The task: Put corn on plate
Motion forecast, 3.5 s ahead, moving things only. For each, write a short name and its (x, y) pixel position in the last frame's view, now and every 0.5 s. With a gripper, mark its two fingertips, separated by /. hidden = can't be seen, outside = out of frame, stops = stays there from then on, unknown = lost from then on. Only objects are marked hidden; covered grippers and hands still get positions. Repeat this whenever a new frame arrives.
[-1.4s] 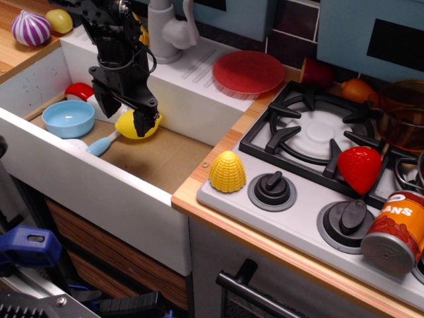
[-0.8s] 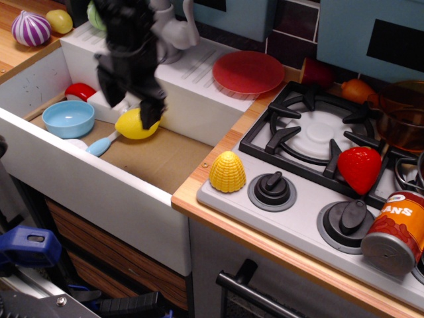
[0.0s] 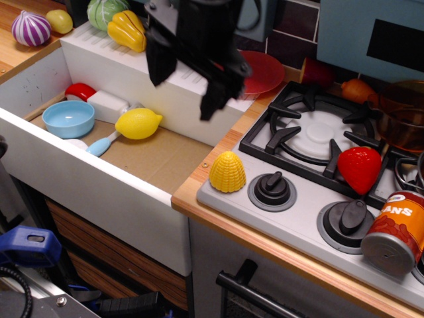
yellow toy corn: (227, 172) (227, 172) (227, 172) (225, 172) (216, 142) (220, 103) (235, 65) (248, 57)
black robot gripper: (156, 85)/(205, 121) (188, 127)/(234, 163) (199, 146)/(245, 178) (196, 161)/(240, 188) (193, 138)/(227, 161) (204, 99)/(226, 121) (226, 61)/(236, 83) (240, 54)/(248, 75)

